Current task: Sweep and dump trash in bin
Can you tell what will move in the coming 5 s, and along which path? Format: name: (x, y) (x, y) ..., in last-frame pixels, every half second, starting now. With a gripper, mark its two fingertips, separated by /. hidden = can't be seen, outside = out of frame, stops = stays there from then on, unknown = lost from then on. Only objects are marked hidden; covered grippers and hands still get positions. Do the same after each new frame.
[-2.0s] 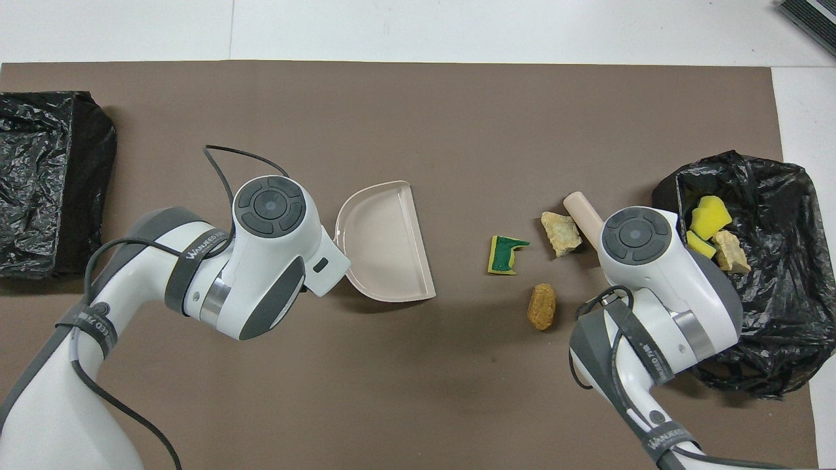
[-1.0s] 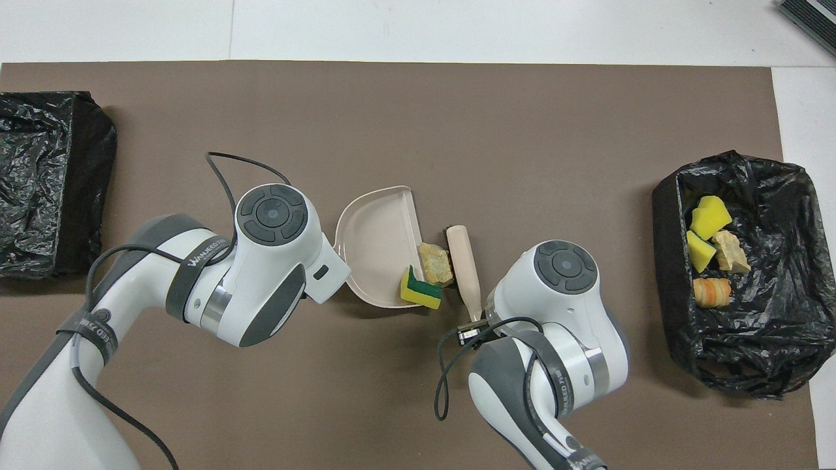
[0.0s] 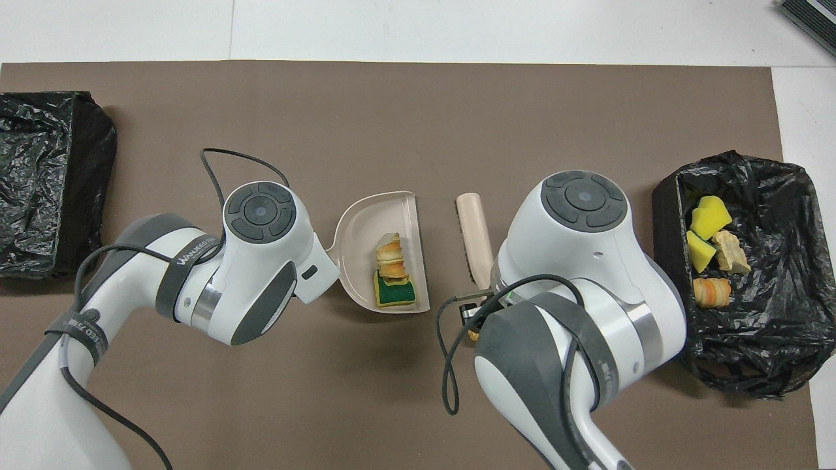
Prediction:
beige dustpan: (372, 255) (371, 292) (379, 313) (378, 313) (374, 310) (373, 309) (370, 304) (370, 302) (370, 303) (369, 300) (366, 285)
beige hand brush: (483, 278) (568, 352) (535, 371) (482, 367) (408, 355) (422, 353) (458, 339) (496, 333) stops
green and yellow sponge: (395, 290) (389, 328) (396, 348) (389, 346) (369, 341) (367, 339) (363, 334) (360, 332) (361, 333) (363, 329) (374, 312)
striped bread piece: (391, 257) (389, 294) (396, 314) (383, 311) (353, 303) (353, 301) (354, 295) (351, 293) (351, 295) (351, 291) (351, 275)
golden brown nugget: (490, 332) (490, 332) (488, 332) (452, 325) (381, 310) (382, 309) (390, 305) (387, 305) (387, 305) (388, 297) (395, 260)
robot's left gripper: (293, 264)/(294, 259) (292, 294)/(293, 290) (299, 311)/(300, 306) (299, 308)/(300, 304) (291, 305)/(292, 301) (290, 294)/(291, 290) (285, 283)/(285, 279) (283, 288)/(283, 283) (293, 301)/(293, 274) (298, 294)/(298, 277) (298, 291)/(298, 274)
robot's right gripper: (523, 338)/(507, 340) (583, 407)/(567, 406) (525, 421)/(511, 420) (434, 412)/(421, 411) (411, 410)/(398, 410) (450, 399)/(435, 401) (497, 393)/(481, 396) (518, 392)/(502, 395) stops

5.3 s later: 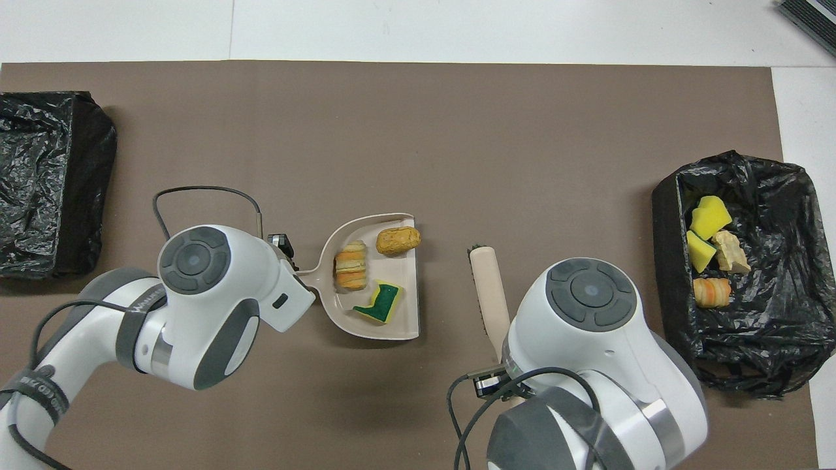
beige dustpan: (364, 277) (286, 240) (145, 196) (31, 171) (1, 177) hidden hidden (3, 136) hidden hidden (61, 175)
beige hand brush: (498, 332) (478, 345) (427, 371) (399, 387) stops
green and yellow sponge: (380, 303) (306, 268) (174, 230) (46, 200) hidden hidden hidden hidden (17, 231) stops
striped bread piece: (350, 266) (273, 232) (138, 193) hidden hidden hidden hidden hidden (27, 201) stops
golden brown nugget: (398, 240) (314, 199) (160, 149) hidden hidden hidden hidden (20, 180) (48, 200) stops
robot's left gripper: (287, 283)/(287, 266) (214, 256)/(212, 238) (77, 234)/(69, 215) outside outside outside outside outside outside outside outside
robot's right gripper: (520, 391)/(505, 395) (512, 402)/(497, 405) (426, 431)/(411, 432) (410, 440)/(396, 441) (410, 436)/(396, 436) (412, 434)/(398, 434) (415, 435)/(401, 436) (427, 433)/(388, 435) (444, 389)/(393, 389) (514, 287)/(461, 283) (627, 234)/(570, 237)

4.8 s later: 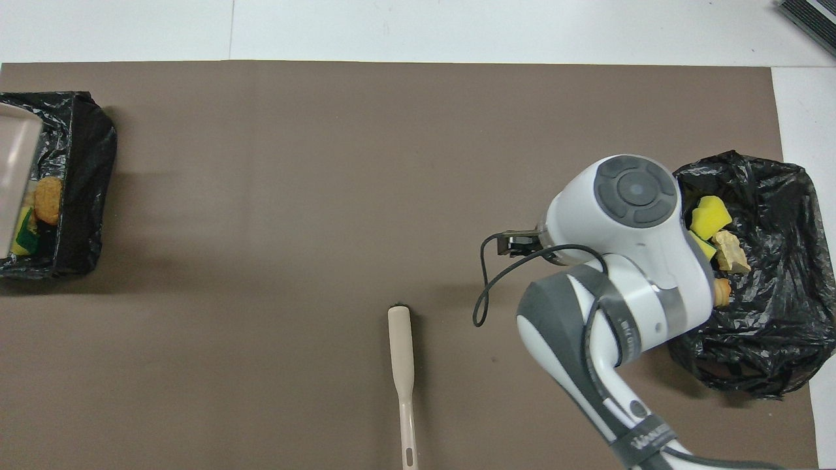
beige dustpan: (4, 176) (120, 174) (267, 171) (358, 170) (387, 191) stops
robot's left gripper: outside (59, 187)/(57, 166) (252, 211)/(243, 195) (357, 227)/(341, 223) (403, 245)/(387, 248) (404, 227)/(365, 233) (338, 193)/(285, 191) (196, 184)/(134, 178) (97, 182)/(25, 171) (94, 191)/(24, 173) (81, 191)/(10, 175)
robot's right gripper: (570, 251)/(516, 251) (691, 223)/(625, 224) (792, 235)/(713, 228) outside/(761, 231) outside/(762, 231) outside/(770, 249) outside/(778, 250) outside/(776, 252) outside/(772, 255) outside/(763, 258) outside/(765, 258)

